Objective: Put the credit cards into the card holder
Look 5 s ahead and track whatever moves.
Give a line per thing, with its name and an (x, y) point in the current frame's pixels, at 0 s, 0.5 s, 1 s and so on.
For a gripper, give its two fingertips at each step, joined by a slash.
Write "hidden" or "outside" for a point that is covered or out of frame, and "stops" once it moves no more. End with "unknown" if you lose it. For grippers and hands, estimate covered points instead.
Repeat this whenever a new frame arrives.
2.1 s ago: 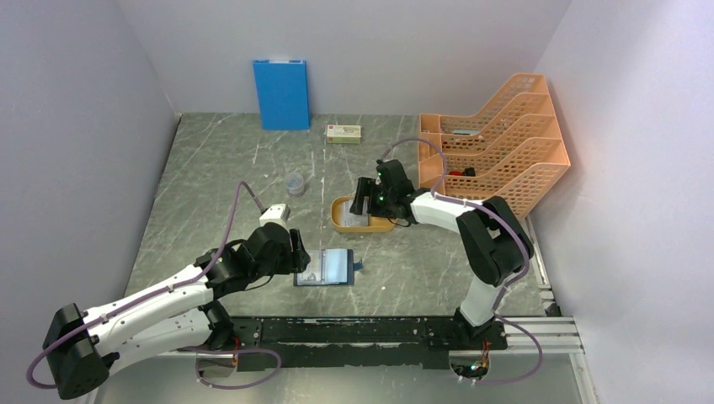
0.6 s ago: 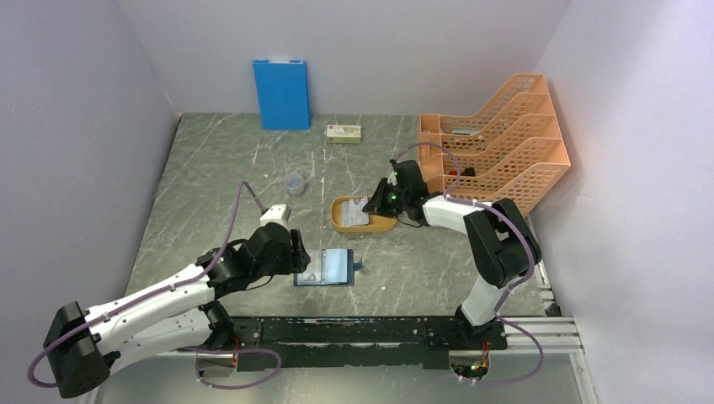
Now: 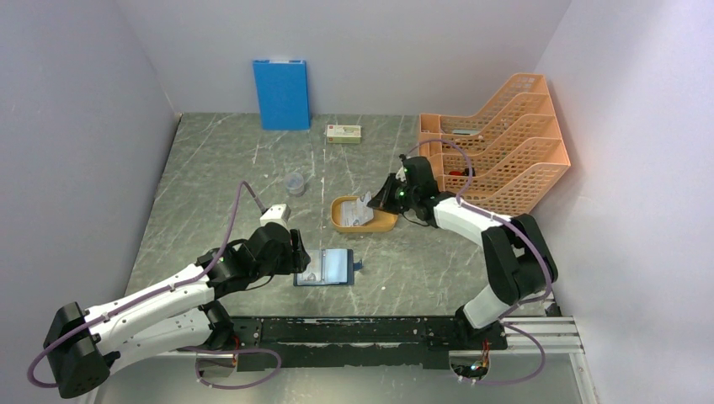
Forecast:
robot's left gripper: (292, 258)/(309, 258) (292, 257)/(308, 257) (294, 251)/(310, 251) (311, 229)/(329, 229) (318, 210)/(327, 208) (327, 206)/(334, 209) (329, 208)/(336, 211) (329, 208)/(336, 212) (329, 208)/(336, 212) (332, 206)/(337, 209) (338, 206)/(339, 207)

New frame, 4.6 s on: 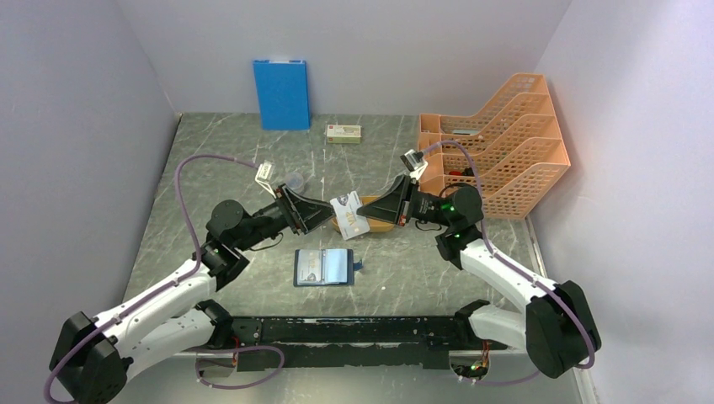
silver credit card: (350, 215) (348, 213) (345, 212) (344, 213) (344, 214) (342, 217) (343, 221) (359, 243) (367, 250) stops
silver credit card: hidden (348, 214) (351, 228) (355, 256) (356, 289) (357, 309) stops
robot's left gripper: (334, 206)/(338, 209) (339, 206)/(339, 206) (336, 205)/(336, 205) (333, 203)/(333, 203) (333, 205)/(333, 205) (335, 210)/(335, 210) (326, 218)/(331, 217) (317, 247)/(333, 251) (325, 260)/(344, 266) (325, 266)/(339, 271) (330, 268)/(335, 270)
robot's right gripper: (357, 211)/(357, 211) (355, 208)/(355, 208) (352, 206)/(352, 206) (349, 205)/(349, 206) (348, 203)/(349, 208) (349, 212)/(349, 213) (349, 220)/(349, 220) (367, 243)/(367, 243) (374, 249)/(374, 249) stops

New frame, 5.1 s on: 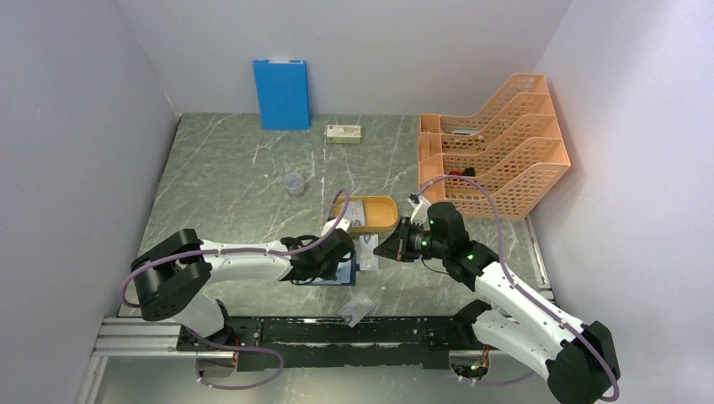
silver credit card: (368, 252) (361, 268) (356, 281) (353, 284) (353, 283) (354, 289) (350, 288) (344, 282) (333, 277) (329, 272) (339, 272)
robot's left gripper: (330, 268)/(332, 269) (331, 268)/(331, 268) (330, 269)/(330, 269) (330, 269)/(330, 269) (330, 269)/(330, 269) (329, 269)/(329, 269) (329, 269)/(329, 269) (330, 260)/(335, 262) (315, 253)/(323, 255) (303, 257)/(310, 258) (285, 270)/(291, 270)
robot's right gripper: (374, 251)/(374, 251) (365, 265)/(365, 265) (363, 279)/(363, 279) (358, 281)/(358, 281) (358, 277)/(358, 277) (361, 285)/(361, 285) (355, 285)/(355, 285) (349, 280)/(349, 280) (335, 276)/(335, 276) (334, 267)/(334, 267) (341, 269)/(341, 269)

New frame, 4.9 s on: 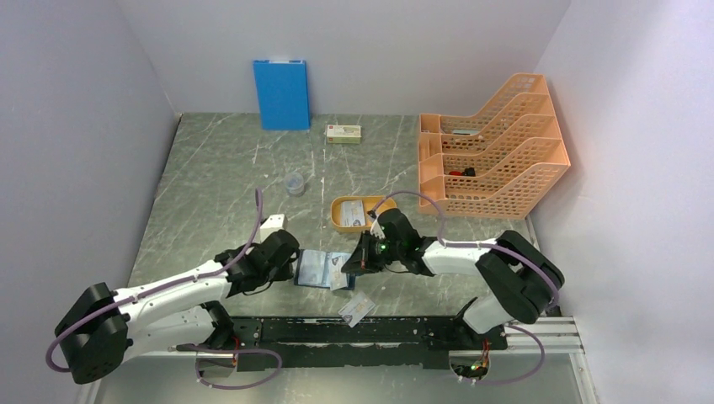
silver credit card: (339, 272) (336, 272) (333, 271) (331, 269) (329, 268) (328, 267) (330, 267) (330, 267) (328, 267) (324, 267) (320, 268)
robot's right gripper: (342, 269)/(342, 269) (339, 269)/(339, 269) (337, 269)/(337, 269) (336, 266)/(336, 266) (335, 265)/(335, 265) (334, 264)/(334, 264) (337, 264)/(337, 264) (338, 263)/(338, 263) (336, 264)/(336, 264) (332, 264)/(332, 264) (325, 266)/(325, 266)

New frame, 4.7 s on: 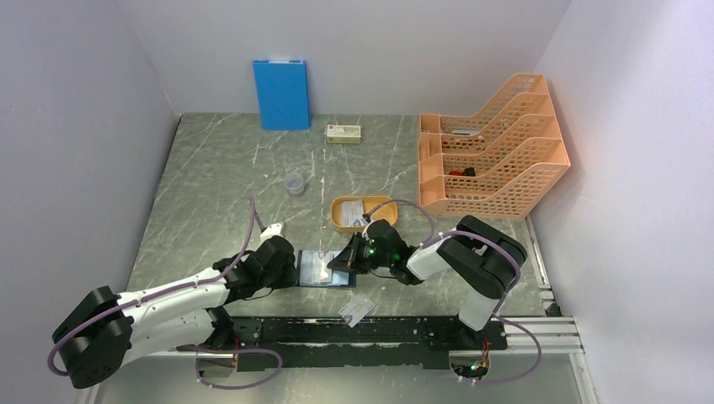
silver credit card: (322, 267) (318, 268) (314, 270) (311, 271) stops
robot's left gripper: (296, 277)/(299, 276) (295, 277)/(298, 277) (296, 278)/(299, 277) (294, 279)/(297, 278) (284, 281)/(295, 279) (291, 272)/(311, 272) (320, 300)/(339, 308) (328, 301)/(346, 308) (330, 300)/(349, 308) (343, 303)/(358, 309) (343, 316)/(355, 322)
robot's right gripper: (329, 266)/(329, 266) (322, 267)/(327, 270) (315, 268)/(322, 271) (310, 267)/(318, 270) (303, 261)/(326, 265) (345, 265)/(362, 266) (365, 294)/(380, 293) (355, 305)/(367, 303) (363, 309)/(375, 311) (358, 313)/(372, 320) (360, 310)/(373, 321)

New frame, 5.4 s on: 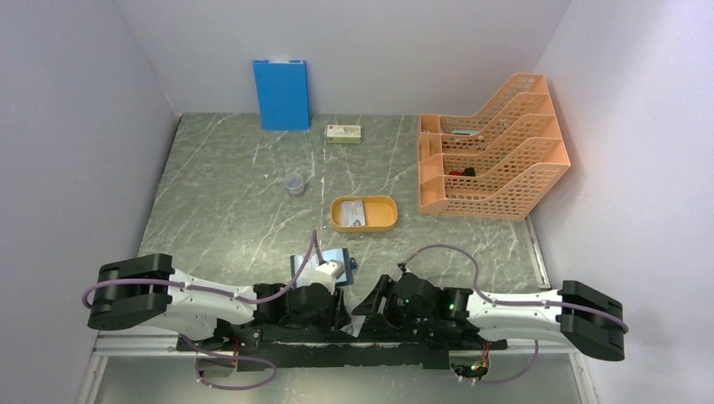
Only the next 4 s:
robot's left gripper: (342, 316)/(351, 320) (343, 317)/(347, 319) (341, 326)/(344, 328) (341, 328)/(343, 330) (341, 331)/(343, 332) (336, 332)/(342, 335) (338, 331)/(347, 335) (325, 316)/(341, 320) (339, 315)/(352, 320)
robot's right gripper: (354, 312)/(366, 324) (349, 316)/(360, 326) (353, 311)/(366, 322) (351, 323)/(365, 332) (349, 327)/(361, 335) (346, 320)/(358, 330) stops

